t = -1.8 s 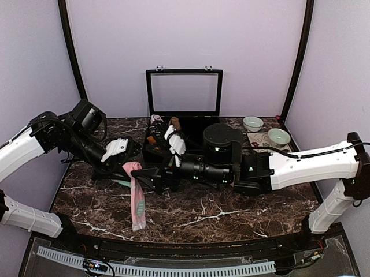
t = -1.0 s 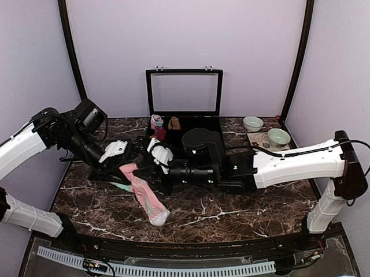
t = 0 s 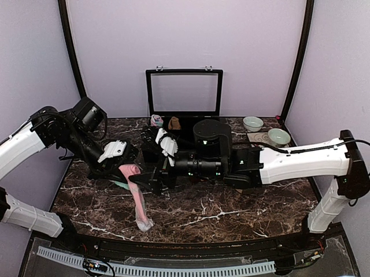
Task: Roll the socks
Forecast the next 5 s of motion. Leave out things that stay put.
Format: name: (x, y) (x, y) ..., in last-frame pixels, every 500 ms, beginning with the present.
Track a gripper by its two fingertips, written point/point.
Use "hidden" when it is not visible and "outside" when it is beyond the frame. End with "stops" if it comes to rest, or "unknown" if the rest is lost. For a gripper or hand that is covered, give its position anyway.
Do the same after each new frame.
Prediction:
pink and mint sock: (135, 194) (135, 194) (135, 194) (140, 193) (138, 189) (134, 185) (130, 176) (130, 166) (130, 156) (128, 148) (129, 140)
left gripper: (124, 175)/(127, 182) (124, 175)/(127, 182) (123, 175)/(126, 183) (124, 175)/(128, 183) (124, 173)/(128, 181) (124, 171)/(127, 178) (126, 157)/(127, 163) (128, 146)/(127, 152) (129, 142)/(127, 148) (129, 135)/(126, 142) (126, 120)/(125, 127)
right gripper: (129, 177)/(131, 181) (123, 171)/(126, 175) (126, 175)/(128, 179) (130, 170)/(131, 174) (129, 167)/(131, 171) (128, 165)/(129, 169) (127, 155)/(129, 161) (130, 147)/(131, 153) (133, 144)/(134, 148) (135, 142)/(137, 146) (148, 138)/(151, 146)

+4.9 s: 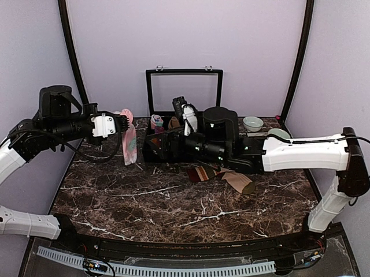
pink and mint sock: (128, 136) (134, 157) (134, 167) (140, 167) (139, 175) (134, 186) (128, 195) (122, 202) (117, 206) (121, 205) (131, 203)
left gripper: (125, 116)/(124, 123) (130, 139)/(129, 144) (132, 152)/(130, 156) (130, 158)/(129, 162) (127, 160)/(126, 167) (124, 162)/(123, 171) (119, 165)/(116, 175) (118, 169)/(114, 178) (117, 172)/(112, 182) (123, 166)/(116, 179) (128, 163)/(120, 179)
right gripper: (146, 137)/(148, 144) (156, 143)/(162, 157) (133, 160)/(144, 179) (142, 161)/(147, 169) (146, 155)/(146, 166) (143, 151)/(140, 170) (132, 160)/(126, 178) (130, 152)/(131, 179) (123, 156)/(128, 181) (137, 181)/(140, 193) (151, 200)/(153, 203)

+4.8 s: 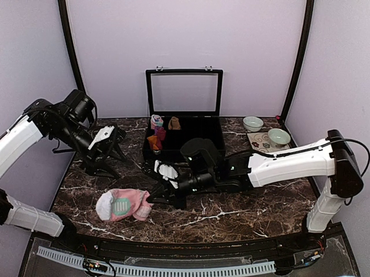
pink and mint sock: (124, 204) (148, 200) (158, 197) (159, 195) (161, 193) (162, 192) (163, 190) (165, 188) (168, 187) (170, 186) (171, 187)
left gripper: (127, 161)/(119, 177) (132, 166)/(123, 185) (145, 191)/(139, 204) (154, 206)/(151, 214) (156, 205)/(153, 212) (158, 204)/(156, 212) (159, 204)/(158, 210) (162, 201)/(161, 208) (164, 200)/(163, 207) (166, 199)/(166, 206) (167, 199)/(166, 206)
right gripper: (147, 199)/(149, 201) (159, 204)/(161, 208) (163, 206)/(165, 209) (163, 205)/(165, 208) (163, 204)/(165, 207) (164, 203)/(166, 207) (164, 203)/(167, 206) (167, 201)/(169, 205) (170, 200)/(172, 204) (173, 200)/(175, 204) (175, 201)/(176, 205)

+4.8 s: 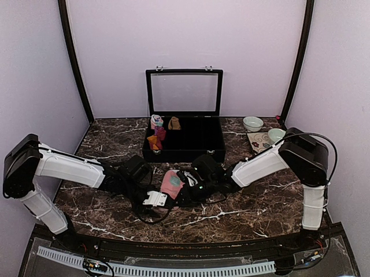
pink and mint sock: (171, 186) (172, 188) (173, 188) (166, 201) (163, 204) (163, 204) (163, 204) (163, 203) (164, 202) (168, 200) (170, 199)
left gripper: (167, 199)/(166, 206) (166, 199)/(165, 206) (165, 201)/(164, 207) (156, 213)/(153, 218) (154, 216)/(149, 220) (153, 215)/(148, 219) (153, 214)/(147, 218) (150, 211)/(144, 216) (140, 199)/(135, 210) (157, 208)/(146, 221) (160, 203)/(155, 214)
right gripper: (175, 201)/(176, 204) (175, 202)/(177, 206) (186, 201)/(189, 204) (184, 198)/(187, 201) (173, 203)/(175, 208) (161, 212)/(163, 217) (153, 216)/(154, 222) (153, 214)/(153, 220) (159, 210)/(159, 214) (163, 207)/(163, 212) (165, 205)/(165, 210)

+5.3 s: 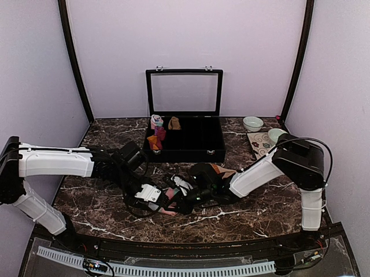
pink and mint sock: (170, 199) (172, 197) (174, 197) (178, 197) (181, 197) (179, 197) (173, 198) (174, 198) (181, 207) (184, 215) (185, 218)
left gripper: (161, 203)/(153, 211) (165, 204)/(160, 212) (170, 204)/(166, 212) (173, 205)/(169, 212) (175, 206)/(171, 212) (175, 207)/(172, 213) (172, 210)/(168, 217) (175, 210)/(172, 216) (177, 216)/(171, 222) (176, 221)/(170, 227) (178, 223)/(173, 230)
right gripper: (165, 205)/(166, 210) (166, 205)/(167, 210) (170, 204)/(170, 208) (180, 202)/(185, 209) (191, 195)/(195, 200) (185, 190)/(187, 194) (174, 187)/(176, 190) (169, 187)/(171, 192) (185, 180)/(192, 188) (205, 191)/(218, 204) (204, 209)/(209, 229)

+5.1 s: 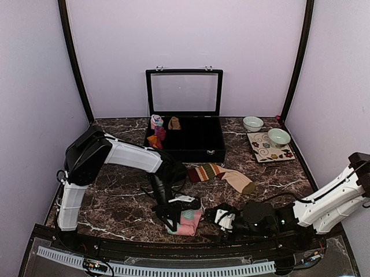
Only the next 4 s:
pink and mint sock: (185, 219) (184, 219) (184, 219) (184, 218) (187, 214) (190, 213) (194, 212) (197, 211) (198, 210)
left gripper: (178, 223)/(174, 231) (177, 223)/(173, 231) (176, 224)/(173, 231) (164, 221)/(157, 227) (155, 226)/(148, 224) (169, 221)/(163, 223) (182, 217)/(178, 222) (192, 215)/(189, 222) (195, 215)/(191, 222)
right gripper: (203, 215)/(206, 236) (183, 223)/(182, 237) (178, 228)/(175, 238) (175, 220)/(175, 227) (185, 217)/(185, 221) (187, 214)/(188, 219) (189, 212)/(190, 217) (190, 210)/(192, 215) (191, 209)/(193, 214)

